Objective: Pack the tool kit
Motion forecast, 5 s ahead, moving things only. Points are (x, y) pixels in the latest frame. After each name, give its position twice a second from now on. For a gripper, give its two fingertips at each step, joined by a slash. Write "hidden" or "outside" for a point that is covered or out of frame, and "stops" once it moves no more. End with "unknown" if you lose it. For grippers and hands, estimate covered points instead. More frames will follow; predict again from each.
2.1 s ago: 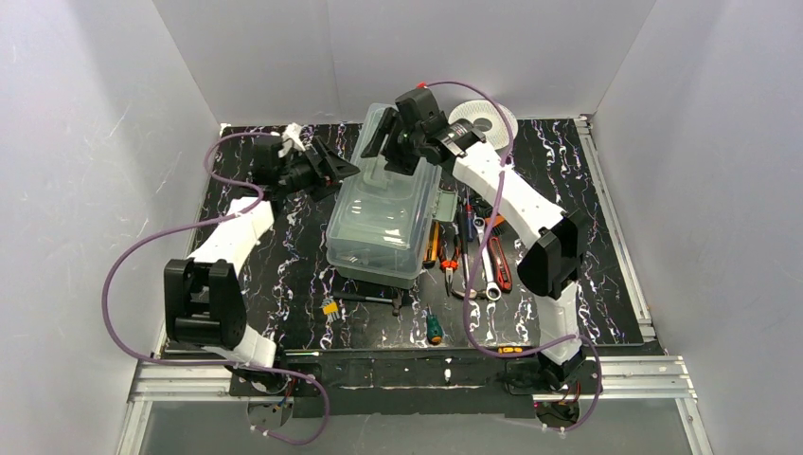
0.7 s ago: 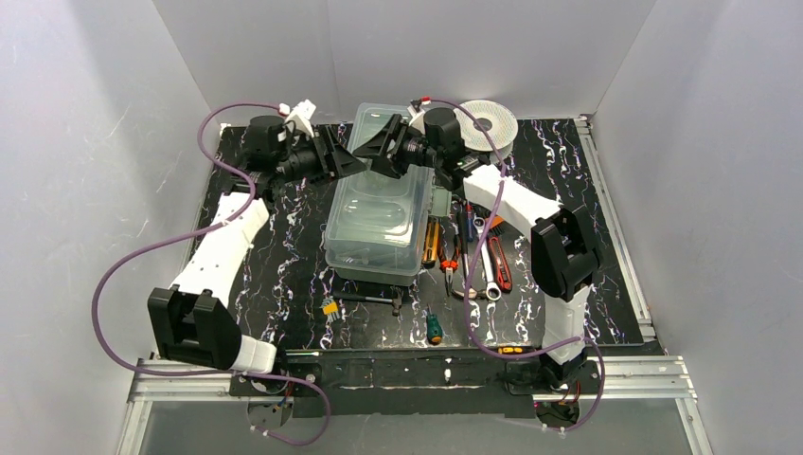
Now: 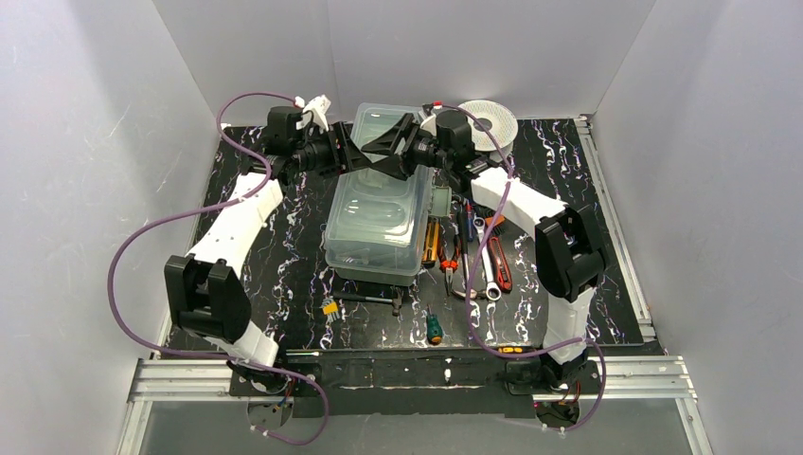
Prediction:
robot's left gripper: (359, 166)/(371, 163) (333, 163)/(346, 158) (315, 172)/(326, 163) (319, 169)/(329, 160) (339, 168)/(349, 163) (339, 163)/(349, 157) (337, 163)/(349, 155) (315, 142)/(322, 134) (353, 139)/(363, 130) (357, 151)/(366, 146) (365, 149)/(365, 149)
robot's right gripper: (363, 147)/(371, 164) (371, 142)/(384, 160) (352, 149)/(372, 163) (341, 149)/(360, 161) (337, 146)/(351, 159) (339, 145)/(351, 159) (342, 146)/(352, 160) (342, 150)/(351, 163) (342, 156)/(352, 167) (343, 159)/(353, 169) (352, 160)/(364, 169)

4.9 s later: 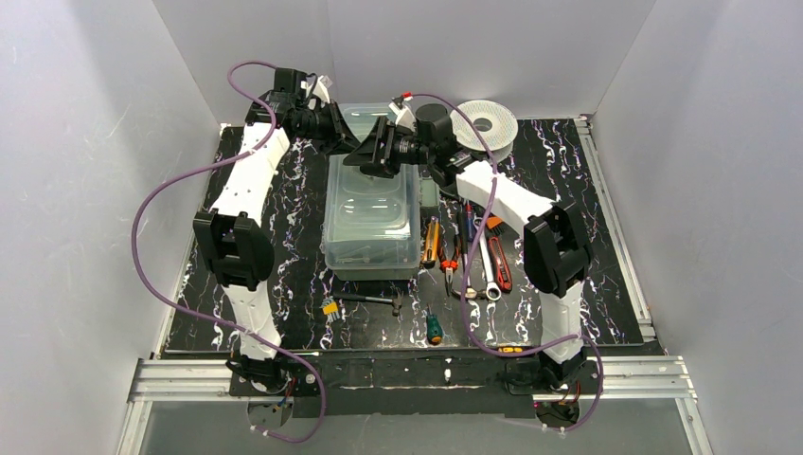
green toolbox with clear lid: (373, 194) (371, 192) (368, 183) (361, 176) (355, 174) (335, 176) (327, 183) (324, 186) stops
robot's left gripper: (364, 149)/(365, 149) (364, 145)/(364, 144) (340, 127)/(341, 127) (327, 124)/(328, 123) (326, 126)/(327, 126) (277, 133)/(277, 132) (231, 150)/(245, 128) (221, 160)/(245, 139) (221, 194)/(255, 175) (222, 221)/(250, 194) (257, 224)/(281, 202)
robot's right gripper: (344, 160)/(355, 169) (390, 147)/(403, 155) (420, 164)/(440, 173) (420, 154)/(438, 159) (412, 158)/(422, 161) (418, 159)/(418, 159) (421, 160)/(421, 160) (421, 162)/(421, 162) (423, 166)/(423, 166) (416, 165)/(417, 166) (407, 150)/(424, 159)

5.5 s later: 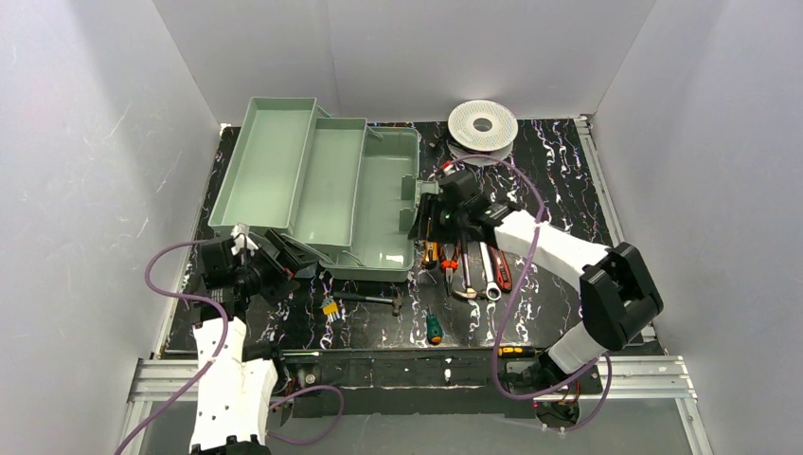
green toolbox with clear lid: (321, 190) (319, 181) (320, 171) stops
red and black pliers: (449, 261) (449, 261) (449, 261) (449, 261) (449, 261) (449, 261) (445, 260) (444, 260) (444, 260) (445, 257) (449, 239)
robot's left gripper: (300, 282)/(318, 258) (302, 264)/(318, 241) (303, 254)/(320, 236) (323, 250)/(344, 246) (349, 269)/(377, 279) (353, 277)/(381, 289) (358, 285)/(384, 298) (358, 285)/(384, 298) (356, 287)/(382, 299) (353, 289)/(380, 300) (342, 268)/(372, 282)
robot's right gripper: (410, 233)/(428, 236) (399, 217)/(408, 219) (409, 192)/(413, 193) (421, 196)/(440, 200) (453, 248)/(472, 249) (451, 249)/(467, 252) (451, 245)/(463, 248) (452, 247)/(470, 252) (446, 250)/(458, 255) (451, 255)/(453, 256) (449, 212)/(450, 212)

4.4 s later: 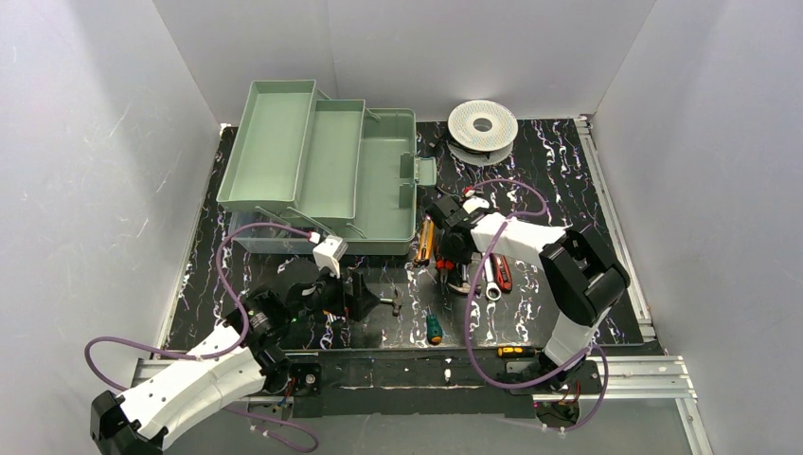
red and black pliers: (444, 260) (448, 242) (419, 200) (380, 193) (378, 208) stops
claw hammer with black grip: (463, 251) (464, 251) (464, 251) (464, 251) (464, 251) (464, 251) (464, 251) (464, 250) (466, 245) (466, 231) (453, 210)
robot's left gripper: (354, 288)/(380, 300) (350, 287)/(378, 299) (307, 253)/(344, 266) (283, 255)/(322, 267) (291, 255)/(329, 270) (303, 258)/(338, 277) (306, 253)/(342, 271) (309, 237)/(346, 257) (318, 227)/(353, 251) (321, 224)/(355, 248) (304, 214)/(343, 234)
robot's right gripper: (447, 254)/(458, 259) (460, 244)/(460, 244) (429, 190)/(430, 190) (385, 186)/(386, 186) (371, 182)/(392, 188) (426, 218)/(449, 217) (460, 245)/(481, 247) (462, 256)/(463, 257) (469, 248)/(470, 248) (467, 233)/(468, 233) (446, 213)/(447, 213)

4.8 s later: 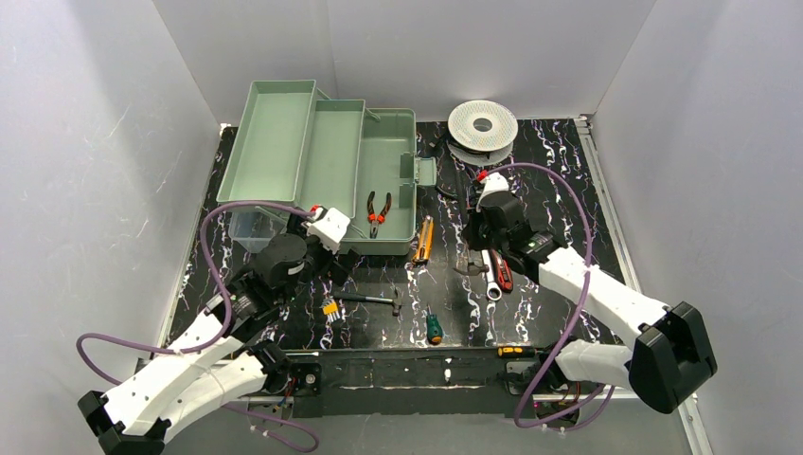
claw hammer with black grip: (464, 222) (440, 196) (393, 178) (385, 186) (381, 198) stops
robot's left gripper: (321, 225)/(354, 250) (299, 213)/(338, 231) (292, 213)/(333, 228) (292, 214)/(333, 229) (291, 214)/(332, 229) (294, 215)/(334, 232) (304, 218)/(342, 237) stops
robot's right gripper: (466, 231)/(466, 231) (439, 207)/(439, 207) (407, 187)/(407, 187) (386, 176)/(386, 176) (372, 177)/(390, 184) (396, 180)/(415, 183) (433, 265)/(456, 263) (421, 317)/(443, 313) (426, 327)/(434, 325) (407, 300)/(431, 294) (411, 340)/(433, 329)

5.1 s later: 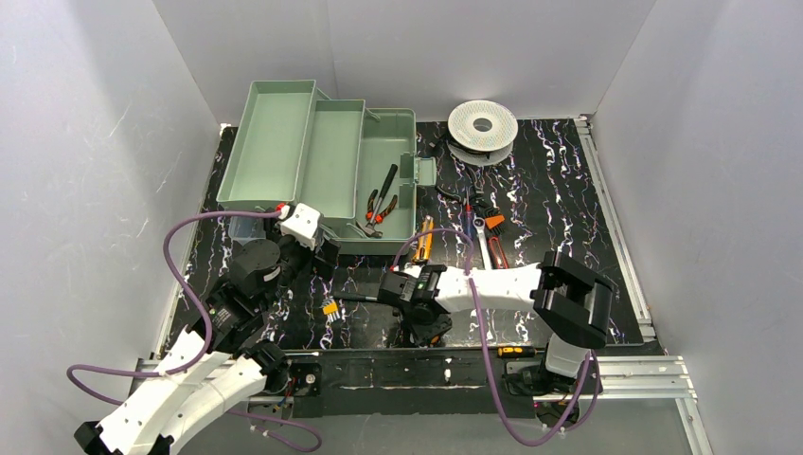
stubby green screwdriver: (425, 332) (381, 251) (340, 183) (326, 187) (326, 171) stops
small black hammer: (370, 300) (370, 300) (370, 300) (370, 300) (370, 300) (370, 300) (369, 300) (369, 292) (371, 266) (386, 217) (390, 188)
robot's left gripper: (303, 221)/(341, 241) (285, 218)/(326, 234) (259, 215)/(304, 221) (269, 215)/(313, 225) (295, 218)/(335, 236) (296, 219)/(335, 237) (282, 217)/(323, 231) (259, 216)/(304, 223) (271, 216)/(314, 227) (286, 216)/(326, 231) (285, 216)/(326, 231)
robot's right gripper: (424, 342)/(438, 335) (395, 281)/(409, 274) (329, 188)/(343, 186) (330, 182)/(355, 182) (391, 263)/(408, 251) (381, 299)/(391, 281) (380, 307)/(388, 289) (391, 301)/(391, 300) (387, 264)/(387, 264) (399, 213)/(399, 213) (389, 199)/(389, 199)

